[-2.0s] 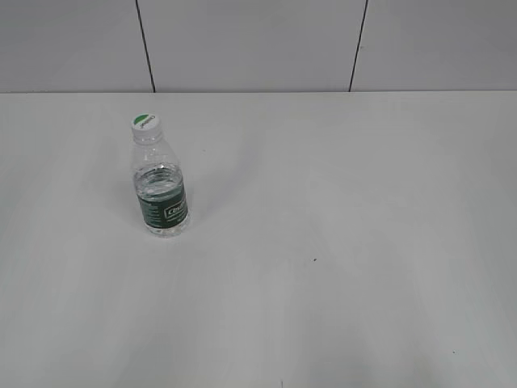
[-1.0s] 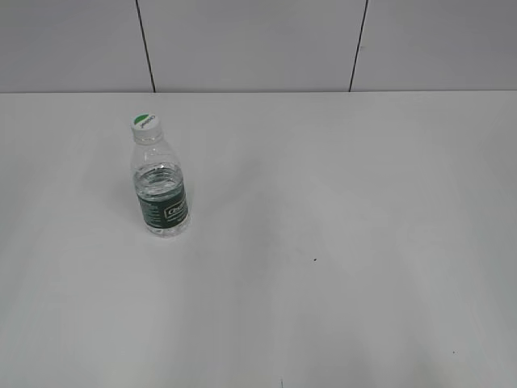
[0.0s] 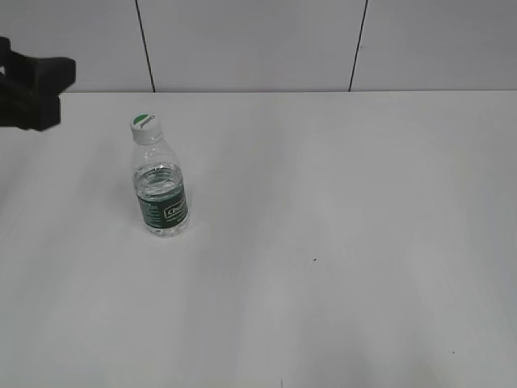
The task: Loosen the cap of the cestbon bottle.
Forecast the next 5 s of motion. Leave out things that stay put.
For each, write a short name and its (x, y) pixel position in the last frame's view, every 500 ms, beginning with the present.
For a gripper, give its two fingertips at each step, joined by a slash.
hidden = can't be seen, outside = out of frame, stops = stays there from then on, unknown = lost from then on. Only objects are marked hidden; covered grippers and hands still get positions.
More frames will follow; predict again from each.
clear water bottle with green label: (160, 182) (160, 182) (160, 182) (160, 182) (160, 182) (160, 182) (160, 182) (160, 182) (160, 182) (158, 181) (174, 173)
white and green bottle cap: (146, 126) (146, 126) (146, 126) (146, 126) (146, 126) (146, 126) (146, 126) (146, 126) (146, 126) (144, 125) (165, 118)
robot's left gripper: (19, 51)/(63, 66) (24, 127)/(68, 139) (91, 196)/(126, 212) (131, 203)/(162, 217) (141, 203)/(179, 219) (153, 203)/(189, 216) (156, 193)/(192, 205) (152, 190)/(189, 201) (156, 182)/(193, 193) (161, 184)/(187, 191) (172, 177)/(197, 188)

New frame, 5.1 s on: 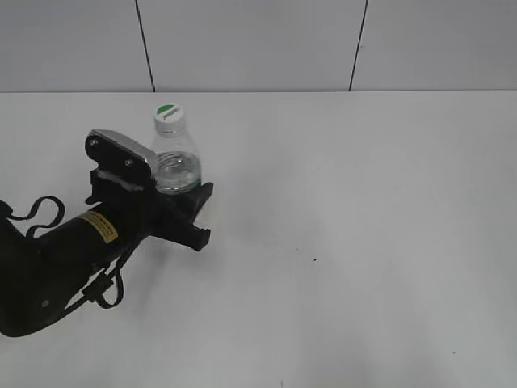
clear water bottle with green label: (178, 171) (224, 206) (254, 203) (265, 209) stops
white and green bottle cap: (170, 116) (219, 153) (247, 146) (260, 153) (259, 159) (262, 161) (264, 162) (264, 162) (264, 161) (262, 159) (262, 158)
robot's left gripper: (184, 173)/(209, 186) (250, 212)/(265, 239) (280, 192)/(294, 216) (283, 224)/(296, 247) (283, 222)/(296, 245) (284, 225)/(297, 248) (284, 226)/(297, 249) (284, 226)/(297, 249) (284, 226)/(297, 249) (282, 221)/(295, 244) (281, 221)/(295, 243)
robot's right gripper: outside outside outside outside outside outside outside outside outside (470, 61)/outside (327, 72)/(375, 60)

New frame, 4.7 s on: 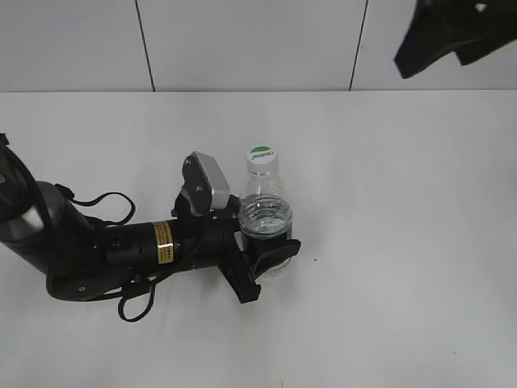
white and green bottle cap: (262, 158) (262, 158) (262, 158) (268, 157) (271, 156) (271, 157) (271, 157) (271, 156) (272, 142) (287, 96) (331, 55)
robot's right gripper: (403, 70)/(451, 57) (298, 96)/(344, 85) (263, 143)/(307, 130) (247, 152)/(292, 136) (253, 159)/(296, 141) (256, 165)/(288, 151) (260, 164)/(280, 153) (265, 169)/(270, 150) (273, 167)/(263, 146) (275, 112)/(266, 87) (308, 61)/(331, 47)

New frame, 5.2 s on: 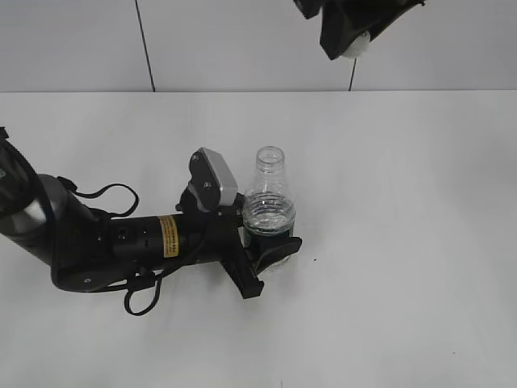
white and green bottle cap: (354, 44) (460, 91) (442, 154) (426, 214) (422, 223) stops
robot's left gripper: (282, 218)/(295, 241) (282, 218)/(295, 240) (282, 218)/(295, 240) (282, 218)/(295, 240) (282, 218)/(295, 240) (282, 218)/(295, 240) (273, 216)/(293, 246) (275, 210)/(296, 240) (278, 156)/(302, 188) (275, 110)/(303, 134) (188, 18)/(230, 28)
robot's right gripper: (335, 49)/(360, 36) (441, 101)/(465, 94) (438, 169)/(459, 163) (414, 217)/(432, 212) (411, 229)/(428, 224) (402, 224)/(437, 213) (404, 216)/(439, 206) (404, 218)/(439, 207) (404, 217)/(439, 207) (406, 211)/(441, 201) (422, 171)/(462, 160)

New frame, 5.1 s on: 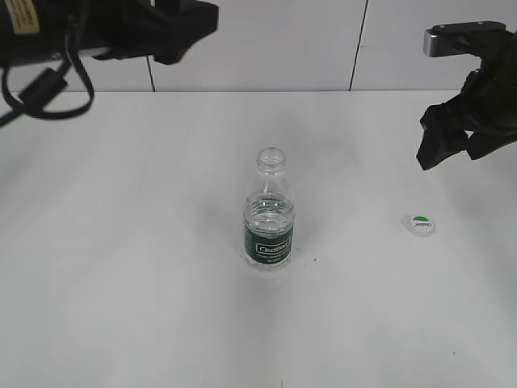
robot's left gripper: (163, 7)/(209, 18) (31, 44)/(84, 51) outside outside outside outside stops
robot's right gripper: (426, 165)/(466, 155) (441, 175)/(485, 167) (465, 179)/(512, 169) (484, 173)/outside outside outside outside outside stops

